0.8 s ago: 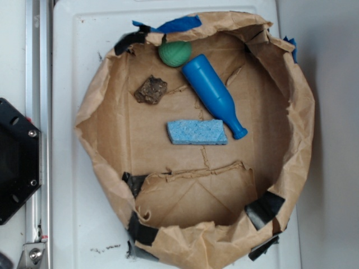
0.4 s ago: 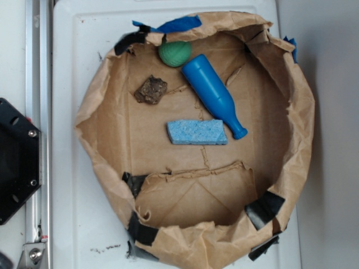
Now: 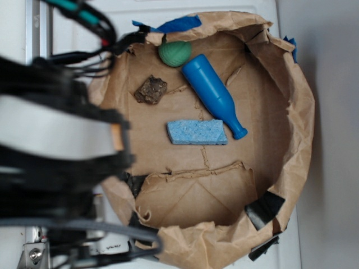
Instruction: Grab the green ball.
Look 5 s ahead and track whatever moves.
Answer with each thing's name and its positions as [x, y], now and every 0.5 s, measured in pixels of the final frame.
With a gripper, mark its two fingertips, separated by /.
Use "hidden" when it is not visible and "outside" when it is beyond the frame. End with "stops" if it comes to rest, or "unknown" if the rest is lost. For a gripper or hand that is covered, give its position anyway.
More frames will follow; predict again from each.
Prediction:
robot's right gripper: [92, 123]/[99, 205] [153, 122]/[180, 191] [134, 129]/[177, 190] [163, 108]/[224, 135] [155, 97]/[214, 109] [156, 90]/[214, 100] [159, 88]/[217, 98] [170, 87]/[224, 95] [160, 75]/[213, 77] [159, 59]/[211, 55] [161, 53]/[212, 44]

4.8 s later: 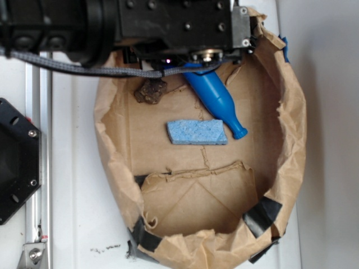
blue plastic bottle: [213, 94] [211, 96] [209, 99] stops
robot's right gripper: [161, 54]/[213, 47] [160, 53]/[211, 44] [150, 60]/[199, 51] [147, 63]/[197, 52] [155, 58]/[204, 46] [161, 49]/[209, 37] [161, 51]/[202, 42] [166, 52]/[193, 45] [168, 54]/[191, 49] [166, 71]/[190, 77] [148, 92]/[168, 115]

